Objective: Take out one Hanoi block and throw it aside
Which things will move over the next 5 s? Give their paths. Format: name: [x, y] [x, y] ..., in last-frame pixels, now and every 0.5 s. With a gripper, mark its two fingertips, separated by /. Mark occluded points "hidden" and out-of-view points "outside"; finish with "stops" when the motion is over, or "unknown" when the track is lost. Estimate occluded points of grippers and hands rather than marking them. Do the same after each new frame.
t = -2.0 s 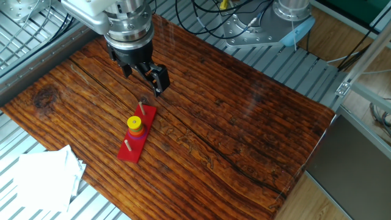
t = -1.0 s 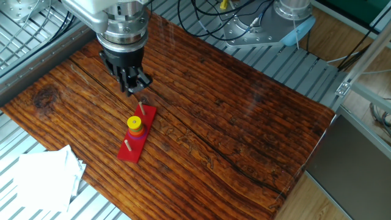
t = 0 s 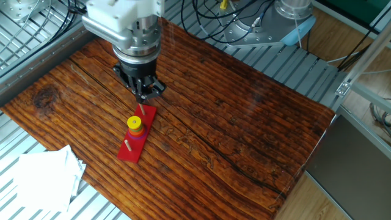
gripper: [141, 98]/[140, 98] [144, 100]/[144, 100] [150, 102]/[150, 102] [154, 96]/[154, 96] [160, 91]/[160, 91] [160, 98]/[159, 97] [151, 104]/[151, 104] [144, 113]/[132, 108] [138, 122]/[120, 117] [136, 131]/[118, 126] [142, 130]/[122, 125]

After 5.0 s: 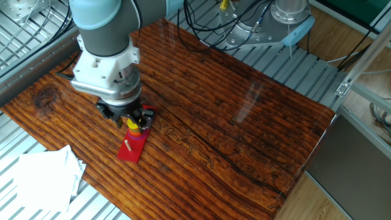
gripper: [142, 131]/[122, 126] [142, 129]/[122, 124] [144, 126]/[125, 122] [144, 123]/[126, 119] [145, 123]/[127, 119] [144, 124]/[126, 120] [144, 125]/[126, 121] [144, 125]/[127, 121] [143, 125]/[129, 122] stops

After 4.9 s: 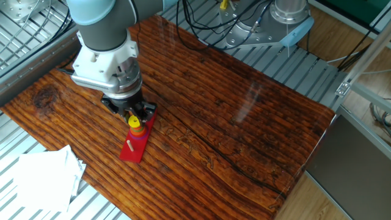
yellow Hanoi ring: [135, 121] [132, 118] [128, 114] [111, 113] [102, 117] [99, 121] [102, 123] [104, 126] stops
gripper: [142, 123]/[131, 120] [140, 120]/[129, 118] [137, 117]/[127, 114] [124, 113]/[114, 111] [107, 117]/[98, 115] [104, 123]/[95, 121] [109, 127]/[99, 125] [115, 127]/[98, 123] [116, 126]/[96, 121] [113, 117]/[105, 115] [118, 110]/[118, 110]

